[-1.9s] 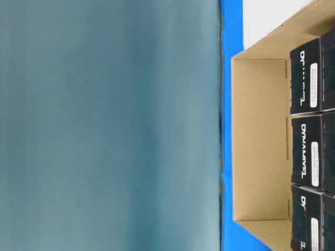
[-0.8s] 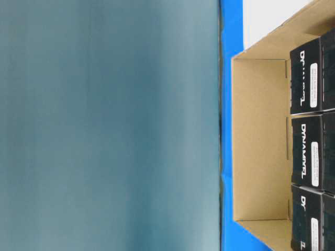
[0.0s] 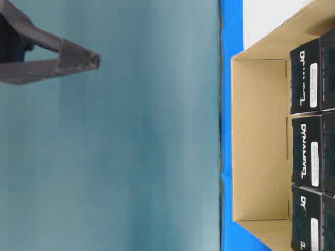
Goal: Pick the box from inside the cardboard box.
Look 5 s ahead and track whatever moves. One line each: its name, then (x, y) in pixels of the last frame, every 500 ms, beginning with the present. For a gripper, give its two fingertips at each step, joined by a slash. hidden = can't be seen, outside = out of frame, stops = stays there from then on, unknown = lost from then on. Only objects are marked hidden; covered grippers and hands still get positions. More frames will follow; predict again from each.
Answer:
black Dynamixel box: (323, 77) (323, 77) (323, 77) (323, 77) (323, 77) (323, 77) (324, 77) (311, 82) (299, 86) (296, 87) (293, 88)
gripper: (99, 60)/(96, 65) (119, 71)/(117, 76) (180, 72)/(173, 79) (240, 73)/(230, 82) (301, 75)/(287, 85) (313, 76)/(296, 86) (319, 76)/(301, 85) (302, 82)/(287, 88) (270, 87)/(258, 92) (226, 90)/(216, 95) (183, 93)/(176, 98)

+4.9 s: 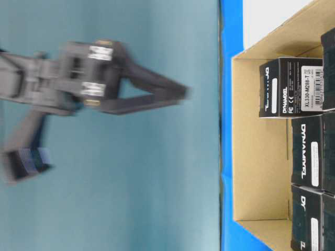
black Dynamixel box: (293, 88) (293, 88) (293, 88) (293, 88) (293, 88) (293, 88) (293, 88) (293, 88) (293, 88) (293, 88) (276, 86)
gripper: (188, 92)/(181, 97) (157, 95)/(151, 100) (125, 98)/(121, 102) (135, 98)/(130, 102) (205, 93)/(198, 98) (265, 88)/(255, 94) (290, 84)/(271, 92) (311, 80)/(279, 92) (317, 82)/(283, 93) (317, 86)/(288, 94) (294, 87)/(274, 92)

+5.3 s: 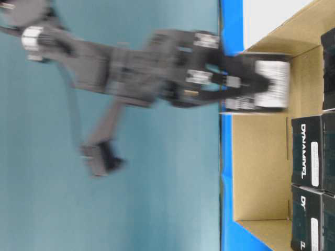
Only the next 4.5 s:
black Dynamixel box: (256, 83) (104, 61) (2, 64) (74, 45) (147, 25) (219, 5) (239, 5) (257, 6) (272, 6) (272, 6)
gripper: (270, 84)/(253, 90) (111, 61)/(100, 70) outside outside outside (232, 0)/(220, 7) (250, 0)/(236, 9) (268, 0)/(252, 11) (276, 1)/(258, 14) (237, 7)/(217, 24)

